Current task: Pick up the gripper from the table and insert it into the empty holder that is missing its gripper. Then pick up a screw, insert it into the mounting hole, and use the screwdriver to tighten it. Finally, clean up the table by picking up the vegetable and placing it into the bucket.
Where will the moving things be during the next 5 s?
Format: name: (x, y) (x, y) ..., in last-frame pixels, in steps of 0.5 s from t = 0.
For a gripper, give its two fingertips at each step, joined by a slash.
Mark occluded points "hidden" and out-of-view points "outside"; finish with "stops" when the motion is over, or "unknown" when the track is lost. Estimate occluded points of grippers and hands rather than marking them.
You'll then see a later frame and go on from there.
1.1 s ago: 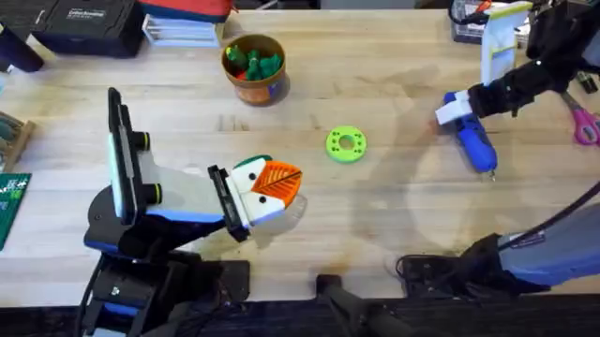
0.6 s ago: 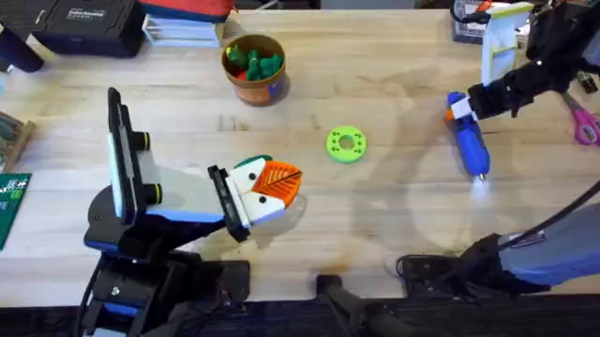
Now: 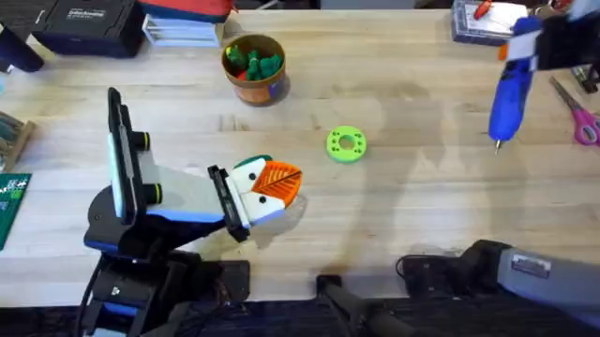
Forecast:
blue electric screwdriver: (513, 81) (459, 54) (306, 58) (242, 78) (232, 81) (232, 83) (238, 82) (263, 71) (288, 60) (327, 64) (418, 129)
right gripper: (500, 54)/(527, 46) (466, 7)/(487, 7) (285, 4)/(306, 0) (210, 49)/(234, 19) (197, 66)/(222, 34) (198, 68)/(223, 36) (204, 68)/(228, 36) (231, 59)/(255, 28) (259, 50)/(281, 21) (300, 58)/(320, 31) (397, 131)/(409, 113)

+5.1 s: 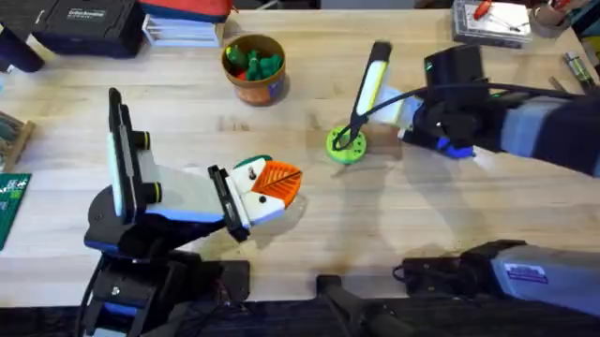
blue electric screwdriver: (436, 142) (433, 132) (431, 122) (428, 112) stops
green toy vegetable: (252, 168) (252, 168) (252, 168) (252, 168) (252, 168) (252, 168) (252, 168) (257, 102) (259, 64) (255, 66) (254, 65)
left gripper: (300, 169)/(302, 173) (275, 150)/(294, 162) (251, 131)/(287, 151) (226, 112)/(279, 140) (231, 126)/(275, 152) (237, 140)/(271, 164) (242, 154)/(266, 176) (245, 92)/(269, 108) (246, 57)/(268, 69) (235, 56)/(273, 69) (223, 50)/(282, 66)
right gripper: (416, 145)/(427, 129) (409, 129)/(416, 111) (401, 113)/(405, 93) (394, 97)/(394, 75) (393, 94)/(393, 73) (392, 91)/(392, 71) (392, 88)/(391, 68) (389, 89)/(389, 71) stops

